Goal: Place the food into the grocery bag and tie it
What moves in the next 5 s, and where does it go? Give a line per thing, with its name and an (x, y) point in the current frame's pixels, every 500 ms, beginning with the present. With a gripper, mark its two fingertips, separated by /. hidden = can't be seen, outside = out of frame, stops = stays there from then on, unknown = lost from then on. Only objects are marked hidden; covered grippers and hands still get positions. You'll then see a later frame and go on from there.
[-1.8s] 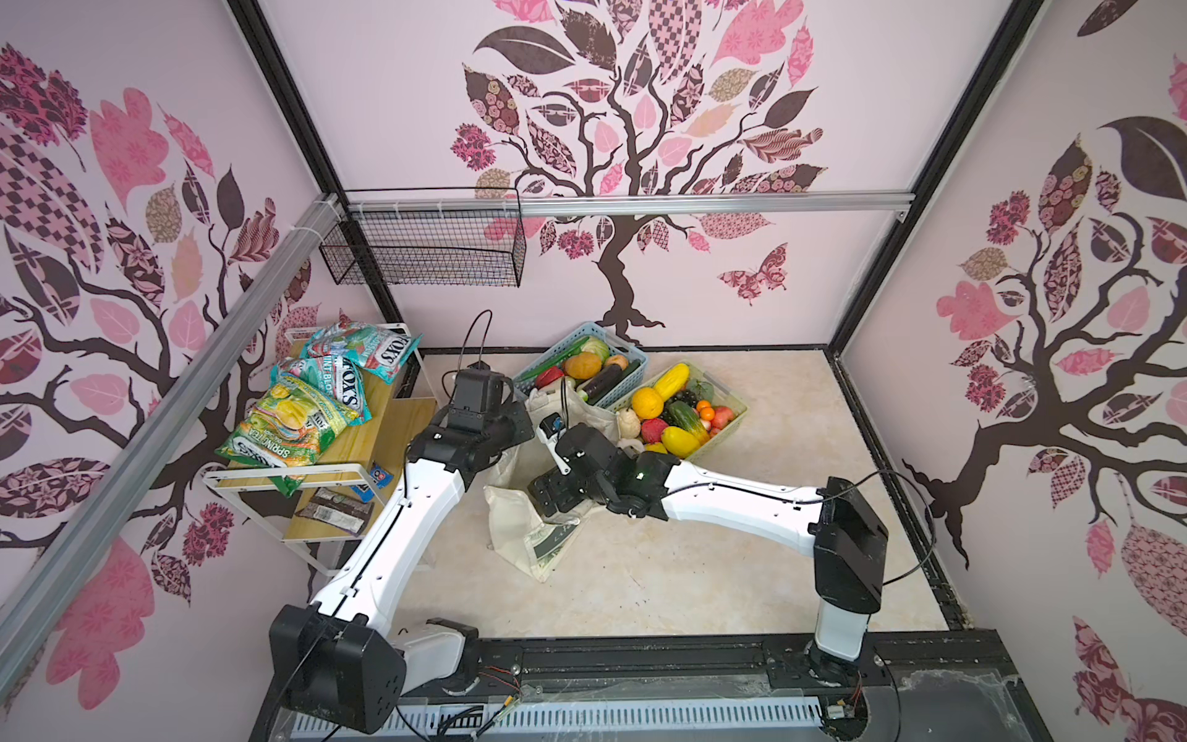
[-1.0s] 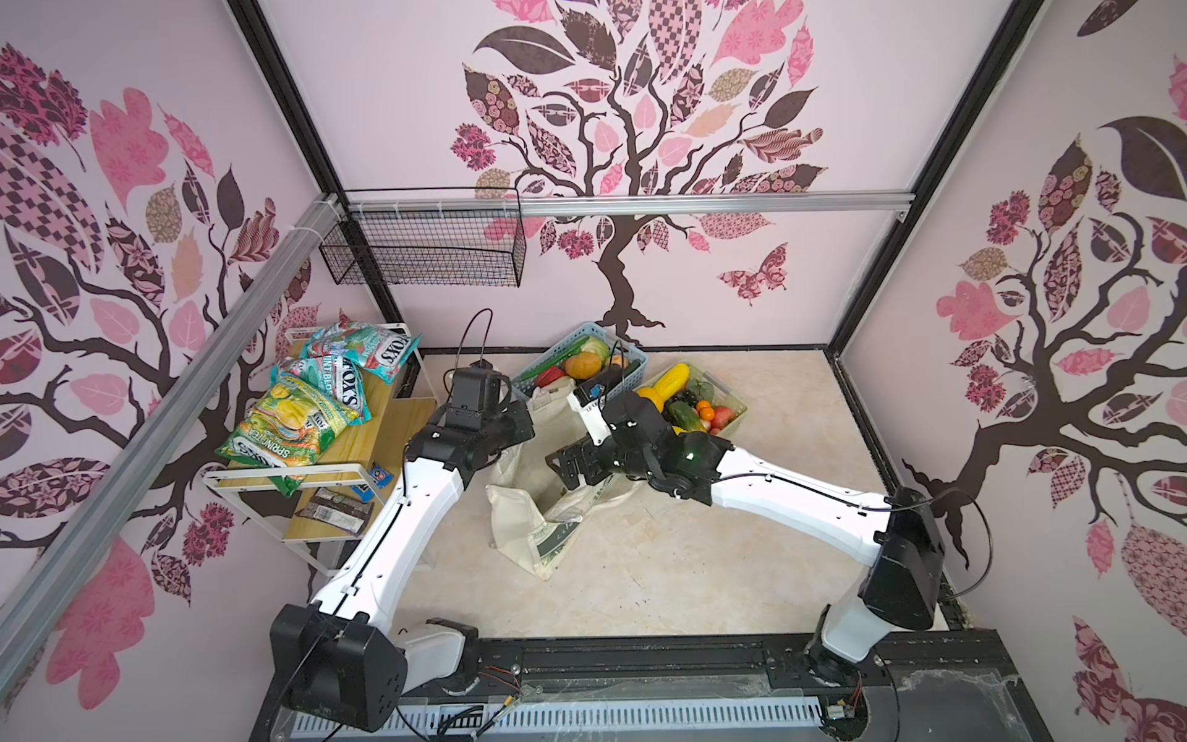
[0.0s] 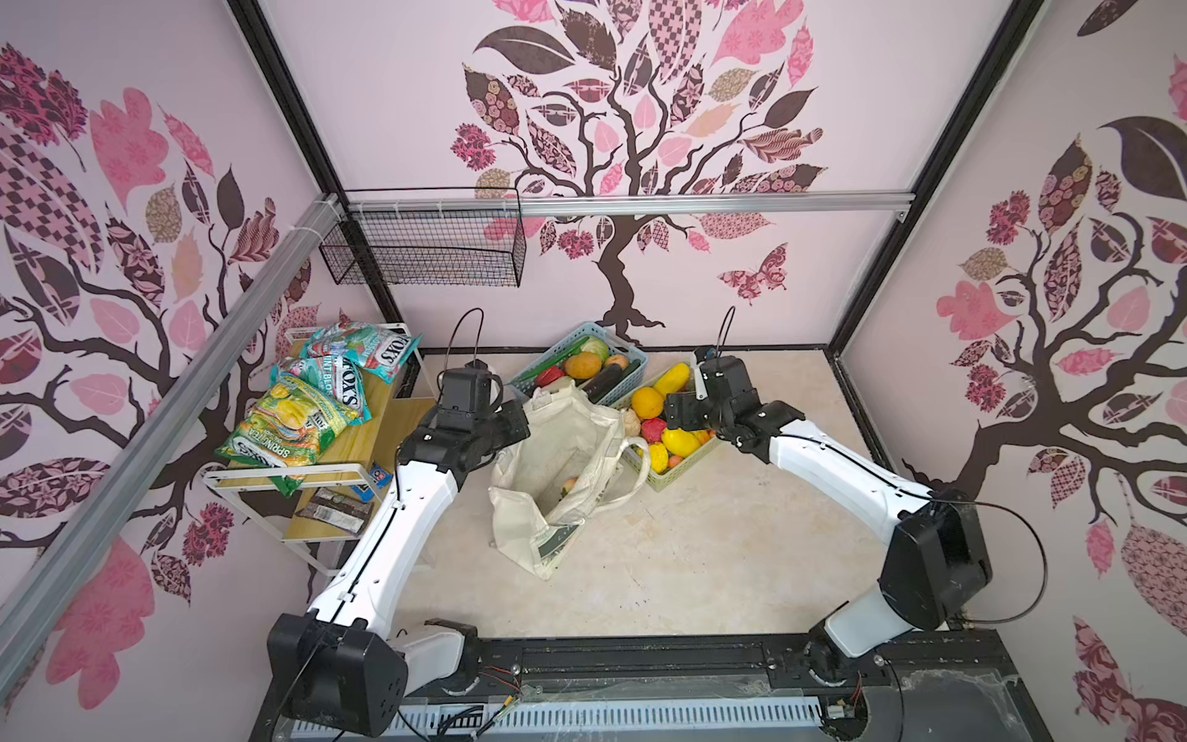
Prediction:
orange fruit: (647, 403) (647, 403) (647, 403) (647, 403) (647, 403) (650, 396) (656, 375) (627, 382) (580, 417) (549, 453) hidden
robot's right gripper: (665, 405)/(706, 400) (663, 413)/(703, 409) (647, 397)/(685, 393) (634, 395)/(670, 391) (630, 402)/(661, 399) (633, 403)/(661, 400) (640, 373)/(670, 369) (618, 382)/(649, 373) (565, 427)/(594, 408) (537, 460)/(564, 441) (529, 489)/(555, 470)

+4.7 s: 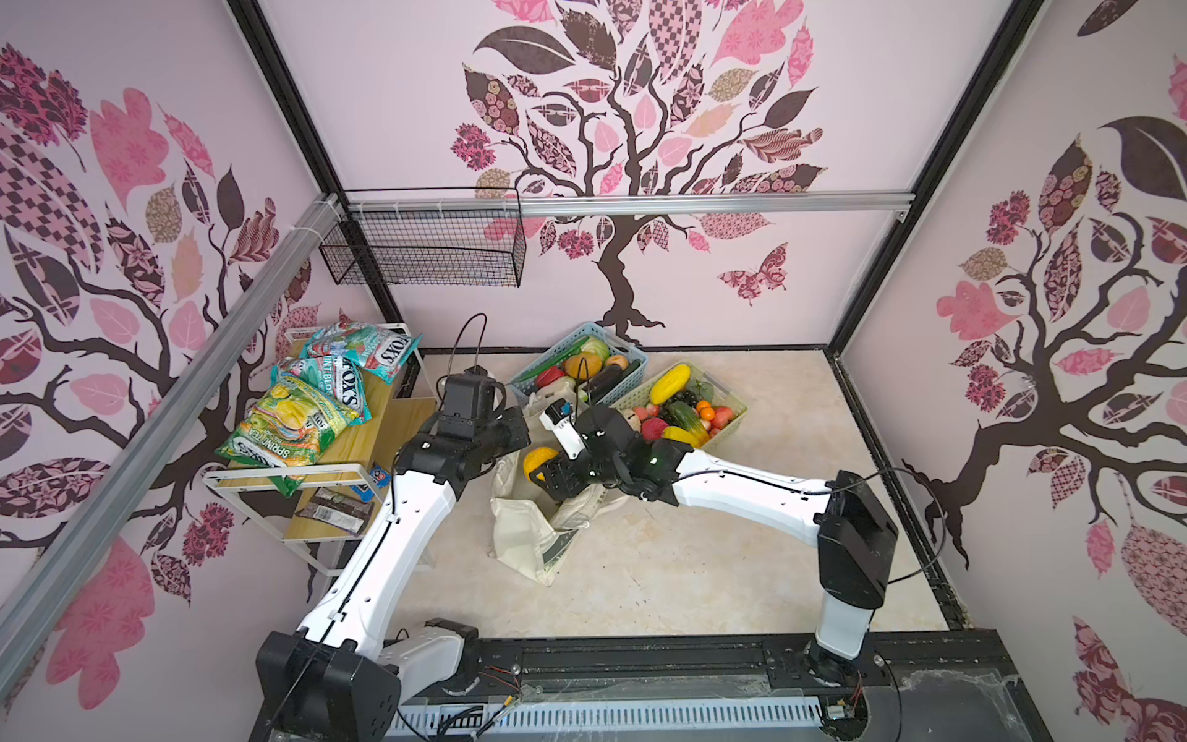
cream canvas grocery bag: (556, 480) (558, 484) (560, 487) (563, 481) (565, 477) (566, 477) (576, 480) (606, 484) (627, 483) stops
orange fruit: (542, 466) hidden hidden (556, 503) (556, 503) (556, 503) (565, 505) (594, 505) (613, 503) stops
red-yellow apple: hidden hidden hidden hidden (579, 482) (579, 482) (585, 485) (612, 486) (631, 484) stops
green basket of fruit: (677, 421) (677, 421) (677, 421) (677, 421) (677, 421) (677, 421) (679, 420) (689, 411) (698, 404) stops
robot's left gripper: (520, 426)/(522, 426) (524, 426)/(525, 426) (524, 425)/(525, 425) (523, 426)/(524, 426) (525, 425)/(526, 425) (527, 425)/(529, 425) (531, 426)/(532, 425) (549, 435)/(564, 432) (520, 395)/(549, 387) (523, 377)/(554, 377) (536, 380)/(565, 387)
robot's right gripper: (531, 476)/(557, 457) (529, 498)/(555, 479) (526, 506)/(557, 484) (541, 482)/(573, 457) (608, 465)/(631, 452) (613, 478)/(627, 472) (618, 475)/(618, 475) (669, 472)/(669, 472) (684, 475)/(685, 475) stops

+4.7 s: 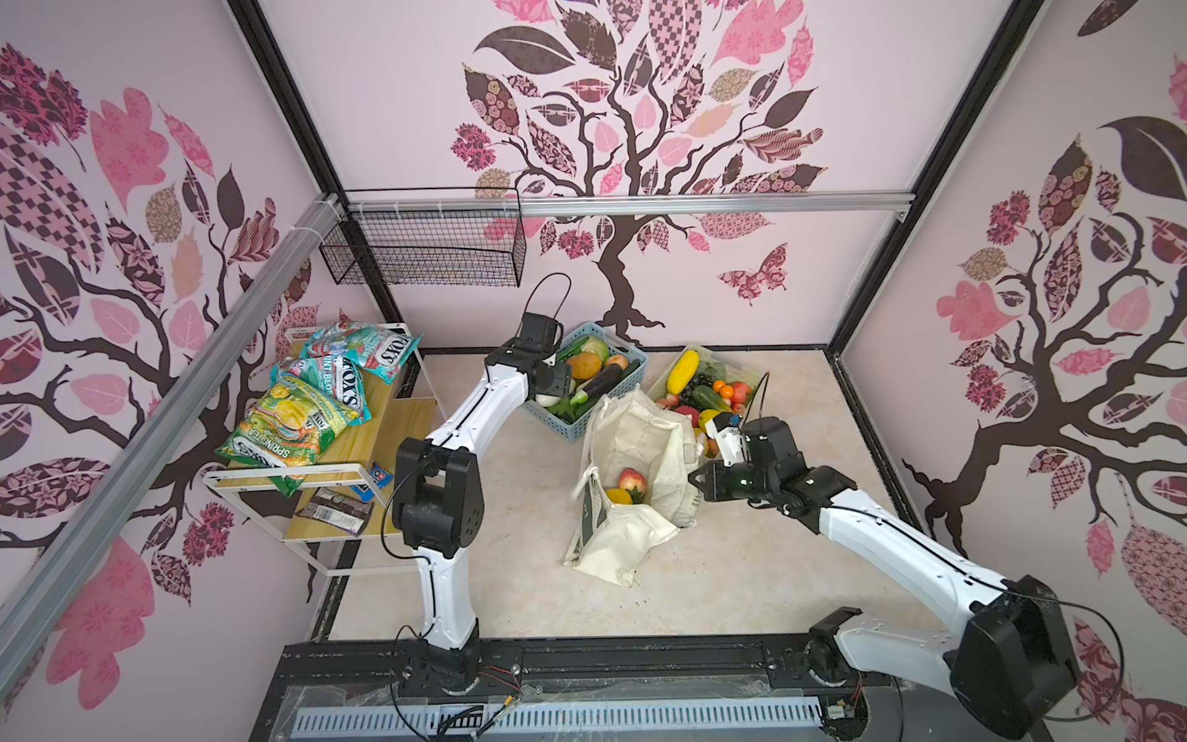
blue basket of vegetables: (581, 377) (579, 380) (577, 383) (571, 389) (563, 394) stops
long green chili pepper: (553, 362) (553, 362) (553, 363) (551, 364) hidden hidden hidden hidden hidden hidden (647, 352)
white radish with green leaves: (558, 393) (558, 396) (558, 398) (556, 401) hidden (553, 417) (553, 417) (553, 417) (553, 417) (553, 417) hidden
red bell pepper: hidden hidden (547, 382) (545, 384) hidden (530, 408) (530, 408) (530, 408) (530, 407) (530, 406) hidden
robot's left gripper: (530, 376)/(561, 380) (532, 387)/(561, 393) (524, 389)/(549, 391) (523, 417)/(547, 416) (547, 425)/(572, 424) (520, 386)/(551, 384) (513, 393)/(532, 393) (521, 393)/(531, 394) (528, 385)/(534, 385) (532, 345)/(538, 345) (606, 355)/(614, 356)

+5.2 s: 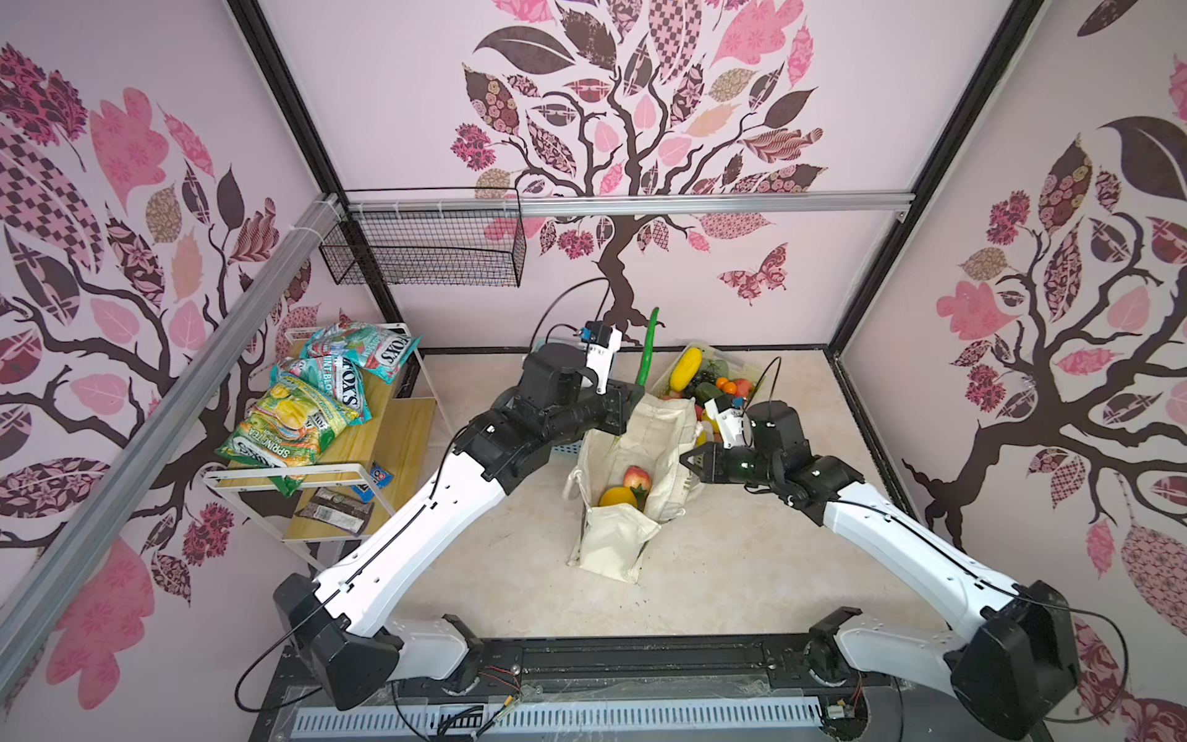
orange fruit: (618, 501) (640, 493) (641, 494) (643, 499) (649, 505) (653, 505) (657, 505) (661, 508) (662, 508) hidden hidden
red-yellow apple: (638, 480) hidden hidden hidden hidden hidden (671, 482) hidden hidden hidden hidden
long green chili pepper: (647, 352) (657, 416) (650, 447) (645, 466) hidden hidden (636, 525) hidden hidden hidden hidden
white radish with green leaves: hidden (553, 417) (553, 417) (553, 417) (553, 417) hidden (553, 417) (553, 417) (554, 417) (555, 412) (552, 377)
robot's left gripper: (634, 389)/(642, 390) (639, 447)/(646, 449) (631, 472)/(638, 475) (629, 477)/(637, 480) (631, 460)/(652, 467) (584, 410)/(613, 413) (517, 388)/(550, 387) (519, 405)/(551, 401) (534, 422)/(559, 418) (538, 421)/(558, 418) (535, 400)/(555, 397)

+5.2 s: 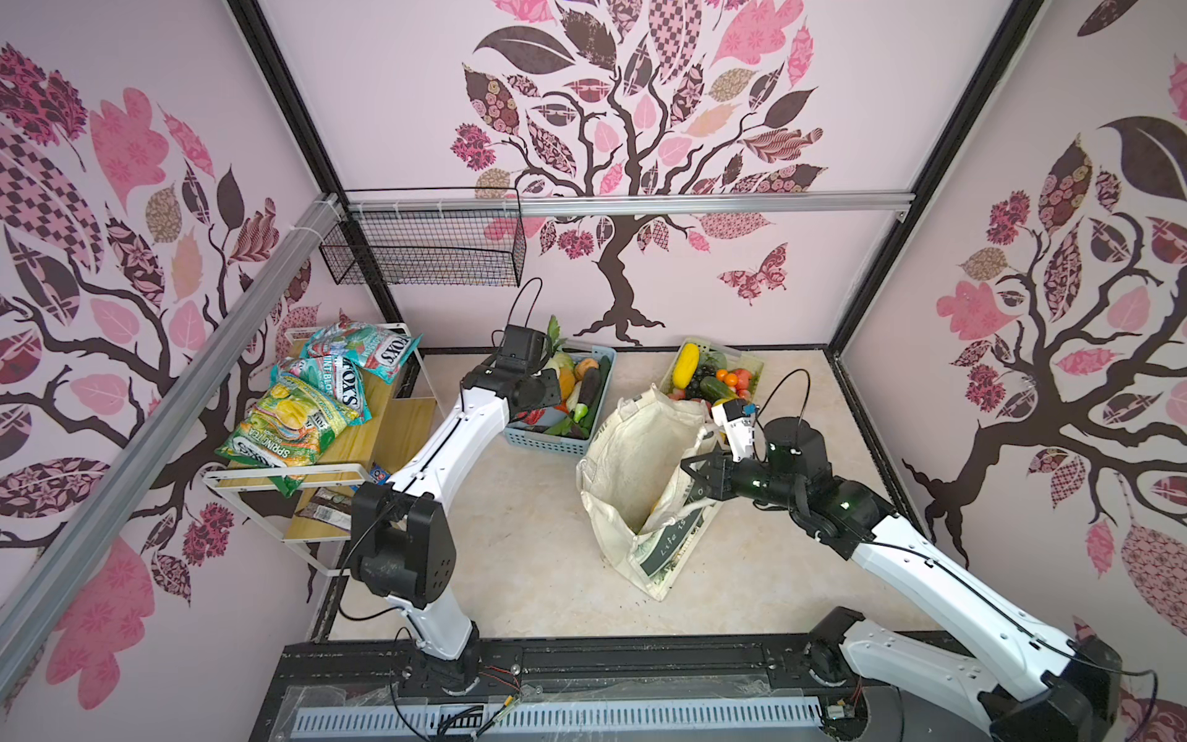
white radish with green leaves: (551, 356) (569, 349) (642, 378) (658, 425) (655, 446) (660, 458) hidden hidden hidden hidden hidden
robot's left gripper: (533, 392)/(554, 388) (552, 388)/(574, 384) (614, 415)/(636, 418) (627, 452)/(648, 458) (623, 472)/(644, 480) (629, 481)/(650, 490) (626, 489)/(649, 499) (618, 482)/(648, 495) (607, 437)/(641, 449) (555, 393)/(592, 396) (525, 393)/(559, 392)

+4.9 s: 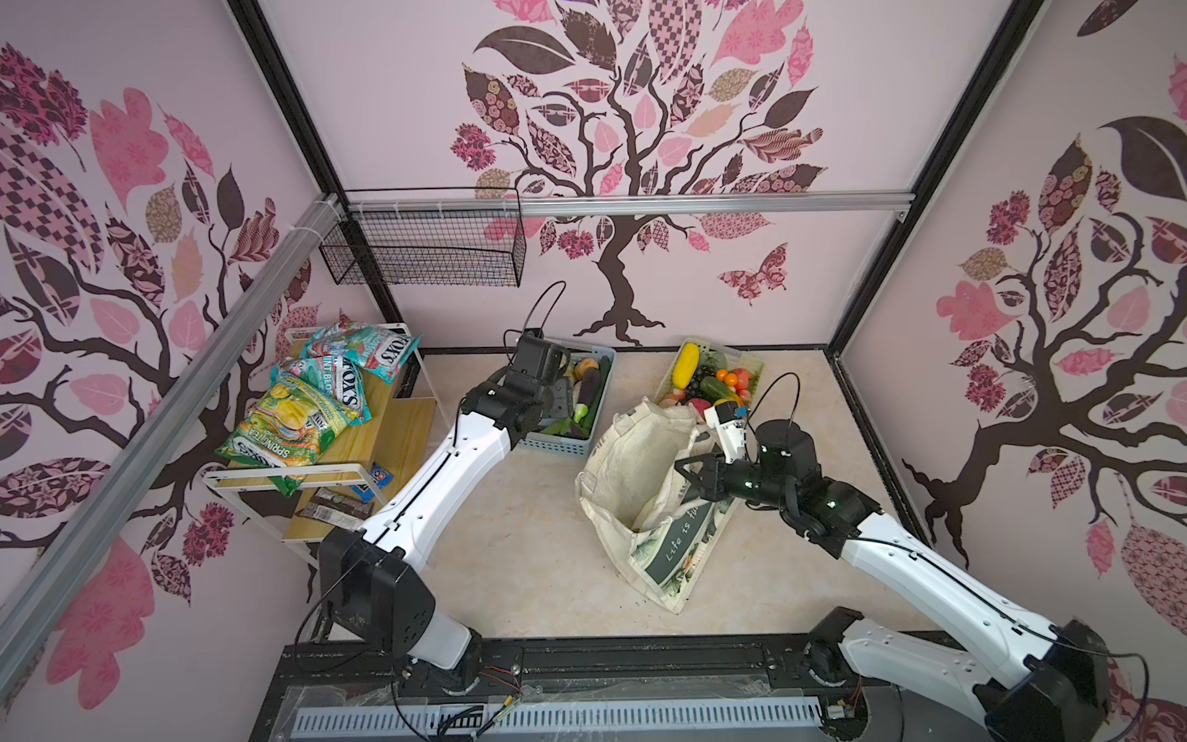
red bell pepper: hidden (530, 408) (530, 408) hidden hidden hidden hidden (582, 362) (641, 416) (653, 456) (658, 469)
robot's left gripper: (528, 392)/(563, 391) (522, 396)/(553, 394) (517, 400)/(546, 397) (517, 414)/(545, 410) (522, 413)/(549, 408) (528, 406)/(548, 402) (528, 390)/(548, 386) (561, 374)/(583, 372) (627, 427)/(649, 432) (631, 468)/(654, 476) (638, 481)/(661, 490)

